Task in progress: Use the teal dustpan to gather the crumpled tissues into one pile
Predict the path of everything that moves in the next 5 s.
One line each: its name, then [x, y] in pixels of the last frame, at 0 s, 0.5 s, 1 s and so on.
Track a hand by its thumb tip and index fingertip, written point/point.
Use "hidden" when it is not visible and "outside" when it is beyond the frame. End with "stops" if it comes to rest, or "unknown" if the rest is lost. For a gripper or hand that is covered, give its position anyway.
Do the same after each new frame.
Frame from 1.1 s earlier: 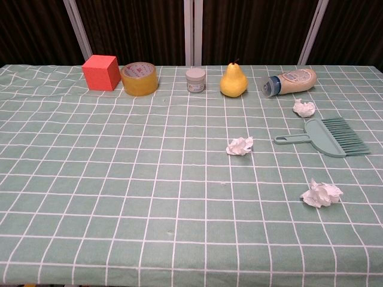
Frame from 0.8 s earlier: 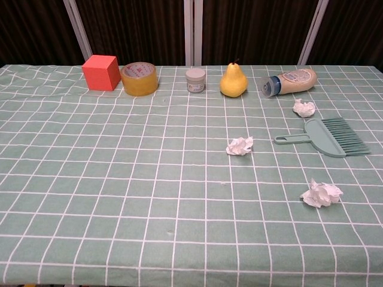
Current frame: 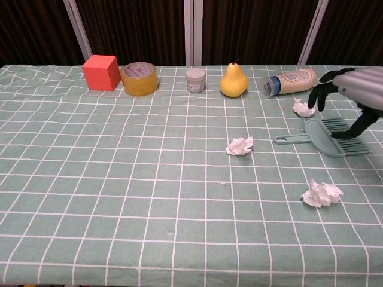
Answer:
teal hand brush: [326, 138] [326, 138] [326, 138] [347, 112] [328, 97] [287, 97] [242, 106] [248, 97] [312, 125] [355, 163] [310, 146]
crumpled white tissue: [304, 108] [304, 108] hidden [304, 108] [304, 108] [286, 114] [241, 129] [228, 135] stops
crumpled white tissue: [321, 194] [321, 194] [321, 194] [321, 194] [321, 194] [321, 194] [321, 194] [321, 194] [321, 194] [319, 193] [303, 183]
five-fingered robot hand: [332, 135]/[310, 107] [301, 143]/[287, 125] [294, 144]/[283, 133] [315, 108]/[307, 95] [303, 83]/[298, 71] [267, 79]/[263, 67] [224, 84]/[219, 72] [234, 70]/[230, 56] [299, 97]/[295, 85] [341, 133]/[337, 128] [293, 119]/[295, 110]

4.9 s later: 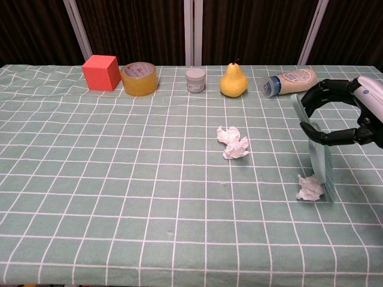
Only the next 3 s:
teal hand brush: [318, 151] [279, 127] [284, 107] [265, 122] [239, 117] [249, 112] [320, 109]
crumpled white tissue: [236, 148] [236, 148] [236, 148] [234, 148] [226, 147] [214, 144] [215, 144]
crumpled white tissue: [311, 188] [274, 163] [273, 161] [266, 160] [241, 153] [232, 149] [234, 149]
five-fingered robot hand: [301, 124]/[303, 116] [262, 101]/[263, 88] [266, 80]/[267, 68] [246, 96]/[247, 83] [219, 93]/[220, 80] [228, 91]/[226, 77] [294, 97]/[288, 83]

